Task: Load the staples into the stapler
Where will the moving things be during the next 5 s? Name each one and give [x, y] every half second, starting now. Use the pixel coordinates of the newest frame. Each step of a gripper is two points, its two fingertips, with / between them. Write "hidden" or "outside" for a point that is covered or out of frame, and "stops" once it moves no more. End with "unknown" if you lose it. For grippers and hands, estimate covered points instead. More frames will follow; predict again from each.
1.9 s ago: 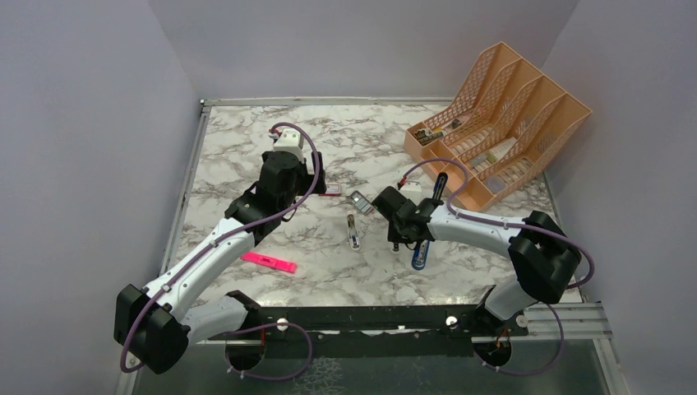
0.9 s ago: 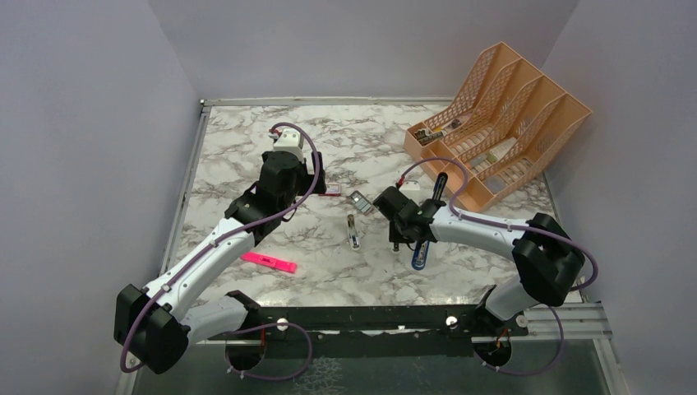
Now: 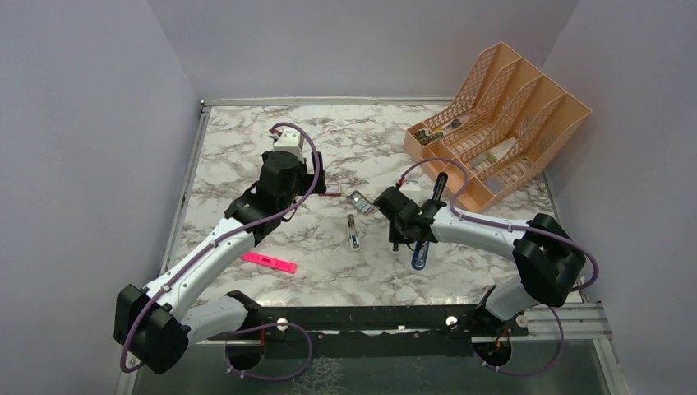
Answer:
robot's right gripper: [394, 236]/[398, 236] [394, 236]/[397, 236] [394, 237]/[397, 237] [393, 238]/[398, 238] [388, 232]/[398, 233] [385, 232]/[395, 232] [384, 236]/[395, 236] [384, 239]/[395, 239] [379, 221]/[383, 221] [358, 201]/[361, 200] [354, 200]/[359, 197]

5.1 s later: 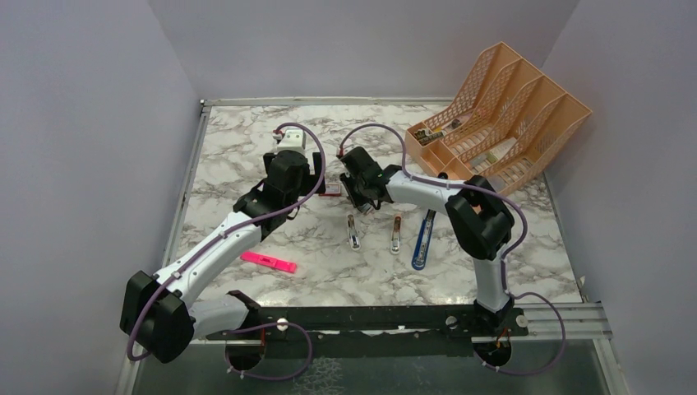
robot's right gripper: [353, 200]/[358, 198] [352, 199]/[357, 197] [354, 197]/[356, 196] [354, 194]/[357, 193] [371, 213]/[374, 212] [373, 248]/[376, 246] [374, 261]/[378, 258] [372, 255]/[378, 251] [375, 254]/[381, 251] [377, 254]/[380, 253] [379, 263]/[381, 262]

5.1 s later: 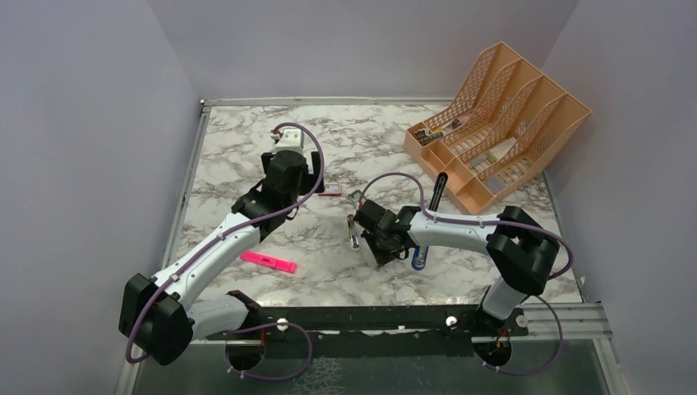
robot's right gripper: [379, 264]/[381, 263] [380, 265]/[380, 265] [380, 268]/[381, 267] [371, 269]/[379, 264] [371, 270]/[378, 266] [371, 271]/[378, 268] [372, 268]/[377, 267] [374, 267]/[376, 266] [366, 251]/[368, 251] [353, 239]/[355, 239] [353, 239]/[355, 238]

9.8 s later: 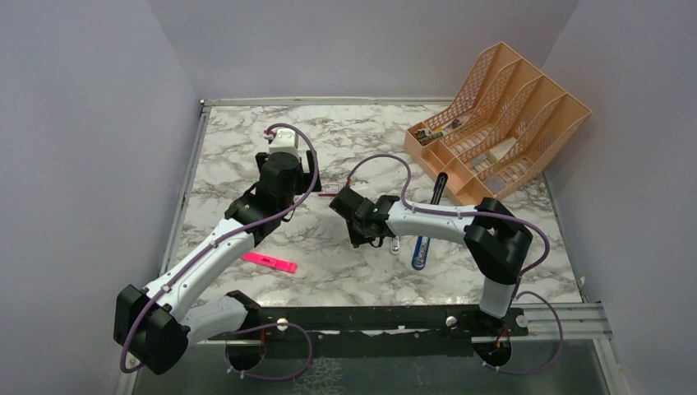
robot's left gripper: [284, 170]/[315, 169] [284, 170]/[315, 169] [284, 171]/[315, 170] [284, 171]/[315, 170] [285, 172]/[316, 170] [305, 218]/[332, 214] [335, 244]/[344, 240] [343, 244]/[348, 241] [348, 242]/[350, 241] stops
robot's right gripper: [356, 240]/[358, 239] [355, 240]/[359, 239] [354, 234]/[359, 233] [355, 238]/[359, 237] [355, 234]/[360, 233] [345, 205]/[359, 204] [341, 210]/[353, 208] [343, 210]/[354, 208] [342, 212]/[352, 210] [345, 215]/[352, 214] [350, 220]/[356, 218]

